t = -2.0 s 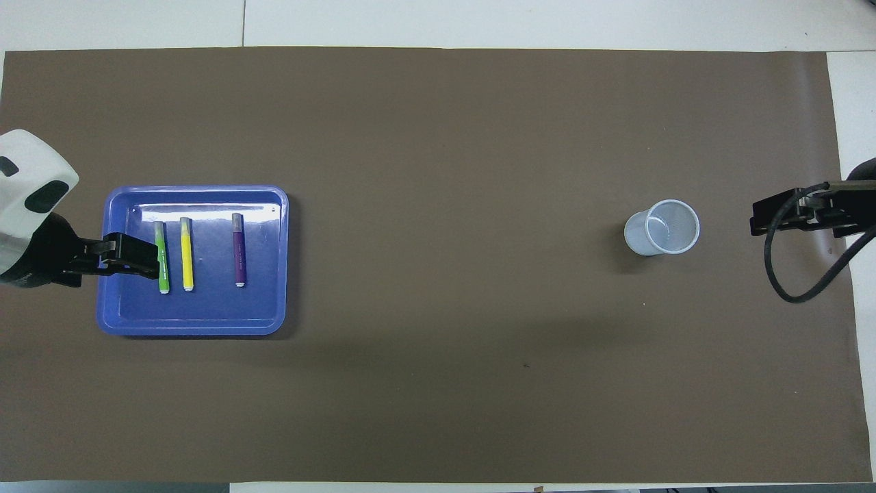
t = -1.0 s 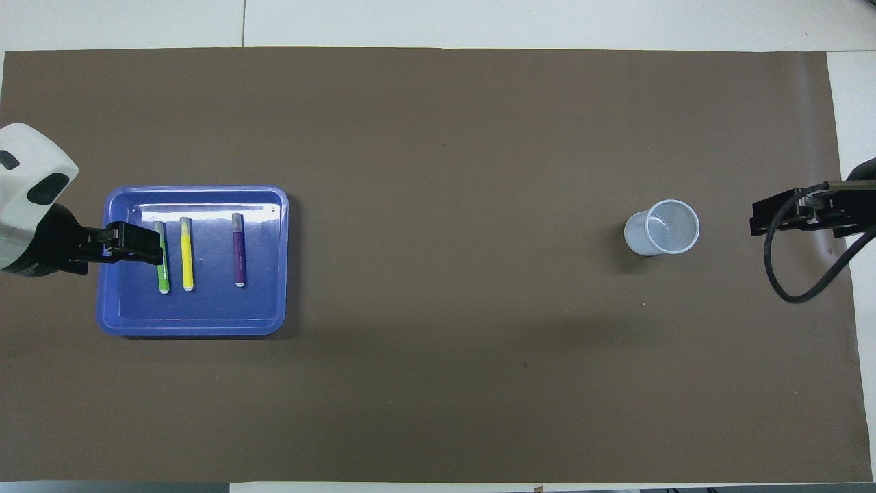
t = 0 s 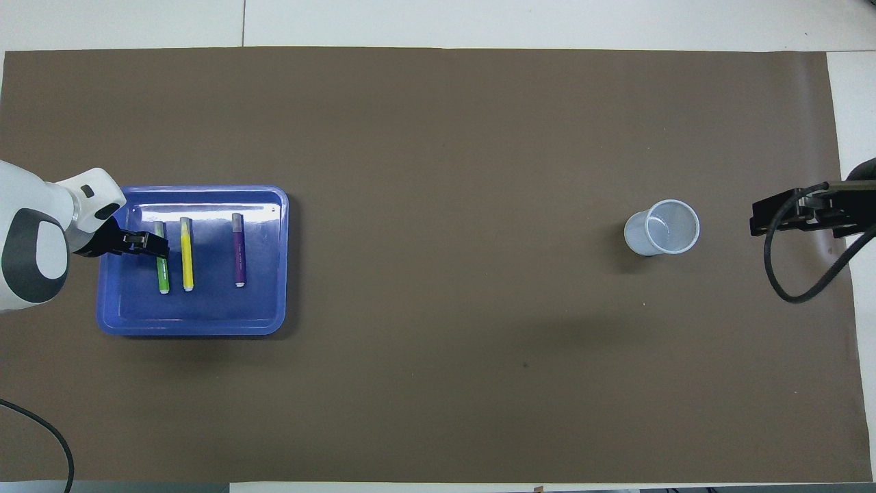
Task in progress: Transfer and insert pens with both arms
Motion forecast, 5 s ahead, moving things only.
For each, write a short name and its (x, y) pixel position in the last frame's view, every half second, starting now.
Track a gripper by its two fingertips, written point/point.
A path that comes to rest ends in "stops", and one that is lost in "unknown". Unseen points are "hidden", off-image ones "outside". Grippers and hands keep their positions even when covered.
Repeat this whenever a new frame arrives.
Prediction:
green pen: (162, 257) (162, 257) (160, 257) (158, 257) (149, 251) (155, 245) (225, 244) (312, 257) (387, 266) (428, 273) (428, 276)
robot's left gripper: (164, 252)/(121, 249) (167, 256)/(129, 255) (169, 256)/(144, 256) (162, 255)/(154, 255) (154, 250)/(145, 250) (151, 238)/(142, 241) (226, 227)/(218, 237) (310, 249)/(306, 262) (393, 261)/(394, 274) (422, 266)/(425, 278) (430, 270)/(434, 282)
robot's right gripper: (835, 229)/(757, 228) (835, 229)/(757, 228) (835, 230)/(757, 228) (835, 230)/(757, 228) (835, 230)/(757, 228) (835, 230)/(757, 228) (835, 230)/(757, 229) (793, 233)/(723, 229) (694, 230)/(641, 221) (581, 240)/(530, 222) (517, 254)/(460, 243)

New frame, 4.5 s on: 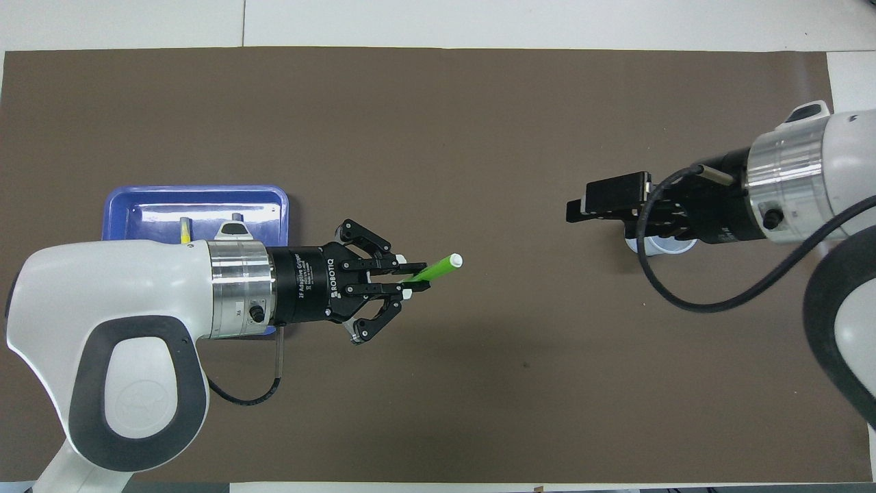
green pen: (428, 273) (428, 275) (428, 278) (428, 278) (428, 277) (454, 268) (489, 255) (597, 238) (694, 223) (704, 224) (687, 230)
robot's left gripper: (422, 266)/(425, 278) (430, 270)/(433, 282) (430, 269)/(433, 281) (429, 269)/(433, 281) (429, 267)/(432, 280) (430, 268)/(434, 280) (414, 243)/(431, 301) (374, 235)/(385, 304) (300, 244)/(290, 308) (225, 260)/(192, 308) (205, 258)/(158, 279)
robot's right gripper: (586, 238)/(536, 220) (521, 253)/(464, 241) (483, 278)/(421, 272) (487, 271)/(425, 264) (464, 269)/(437, 266) (453, 268)/(441, 267) (503, 247)/(490, 246) (615, 223)/(603, 225) (715, 212)/(703, 217) (721, 214)/(711, 219) (701, 224)/(691, 228)

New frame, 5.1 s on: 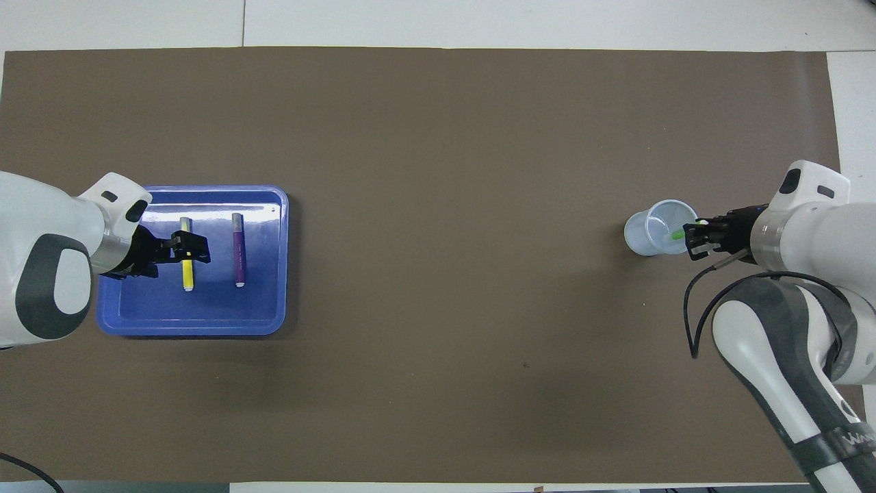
yellow pen: (186, 255) (186, 255) (186, 255) (185, 255) (179, 253) (184, 249) (220, 249) (274, 252) (376, 251) (442, 269) (477, 286)
robot's left gripper: (204, 255)/(156, 270) (206, 250)/(163, 252) (202, 249)/(173, 250) (193, 250)/(184, 250) (183, 248)/(174, 248) (169, 242)/(160, 243) (205, 234)/(196, 240) (297, 244)/(292, 254) (376, 242)/(374, 255) (452, 267)/(454, 279) (474, 280)/(477, 292)
robot's right gripper: (697, 226)/(688, 230) (691, 229)/(681, 234) (706, 223)/(669, 240) (727, 207)/(675, 229) (776, 204)/(713, 211) (801, 213)/(730, 211) (801, 219)/(730, 215) (796, 219)/(725, 216) (722, 226)/(660, 221) (615, 220)/(563, 208) (539, 245)/(482, 236)

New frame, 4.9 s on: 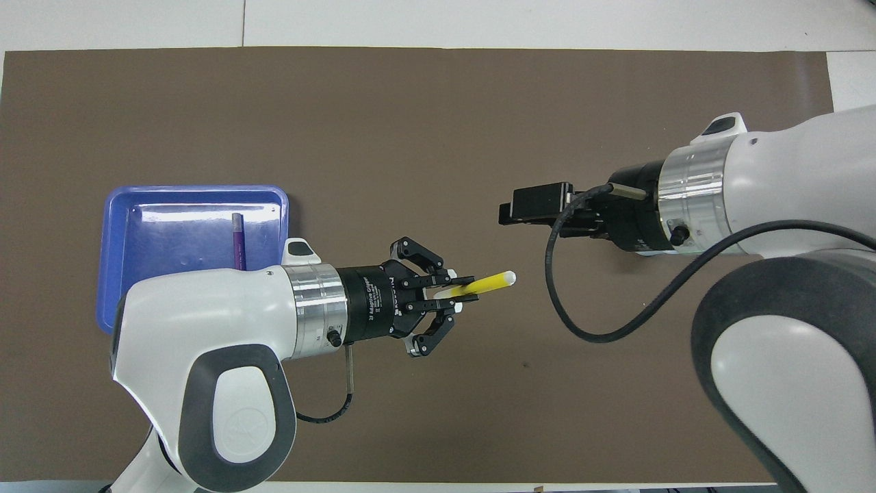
yellow pen: (478, 286) (475, 285) (474, 283) (480, 279) (529, 264) (626, 228) (660, 222) (681, 220) (673, 215) (667, 213) (663, 213)
robot's left gripper: (472, 280)/(475, 293) (473, 277)/(477, 289) (472, 274)/(475, 286) (472, 274)/(476, 286) (461, 254)/(474, 297) (396, 219)/(416, 283) (294, 235)/(292, 298) (200, 249)/(172, 303) (211, 252)/(164, 277) (239, 249)/(192, 258) (259, 251)/(218, 255)
robot's right gripper: (553, 234)/(497, 223) (534, 282)/(475, 278) (525, 279)/(479, 276) (503, 274)/(492, 273) (547, 261)/(535, 261) (641, 222)/(630, 225) (696, 207)/(686, 212) (699, 214)/(690, 219) (687, 208)/(679, 213) (683, 208)/(673, 214) (706, 192)/(663, 219)

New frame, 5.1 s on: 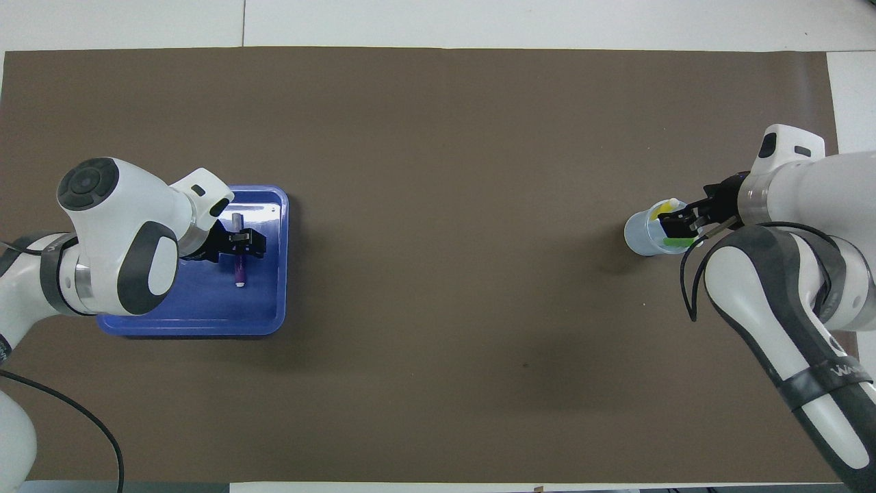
purple pen: (238, 249) (235, 249) (226, 246) (214, 238) (284, 243) (387, 258) (472, 272) (497, 277) stops
robot's left gripper: (259, 251)/(221, 255) (240, 252)/(232, 253) (226, 248)/(218, 249) (216, 235)/(207, 239) (277, 231)/(272, 241) (381, 251)/(379, 264) (489, 270)/(491, 282) (496, 271)/(499, 283) stops
robot's right gripper: (714, 186)/(668, 214) (752, 182)/(698, 198) (803, 187)/(735, 193) (810, 223)/(735, 226) (822, 225)/(747, 226) (832, 223)/(755, 223) (731, 237)/(666, 241) (645, 232)/(588, 234) (569, 251)/(511, 257) (543, 272)/(487, 276) (521, 277)/(503, 277)

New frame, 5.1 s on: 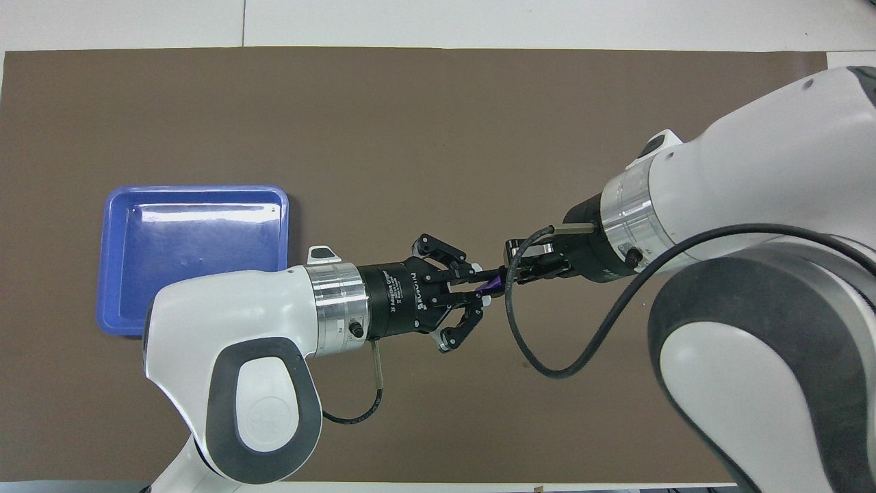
purple pen: (501, 281) (501, 281) (602, 248) (665, 225) (687, 225) (687, 225) (679, 223) (671, 227) (668, 234) (667, 241) (667, 241)
robot's left gripper: (498, 274)/(502, 286) (495, 269)/(502, 289) (461, 237)/(486, 302) (387, 192)/(418, 249) (307, 157)/(343, 208) (258, 140)/(298, 185) (252, 136)/(295, 180) (220, 122)/(270, 162) (248, 137)/(288, 188) (271, 186)/(270, 250) (241, 225)/(200, 274)
robot's right gripper: (519, 277)/(506, 277) (523, 277)/(510, 277) (620, 240)/(608, 243) (690, 212)/(678, 216) (697, 223)/(686, 228) (699, 221)/(689, 226) (686, 215)/(677, 220) (680, 222)/(671, 227) (693, 214)/(660, 232) (719, 191)/(668, 217) (781, 192)/(717, 205)

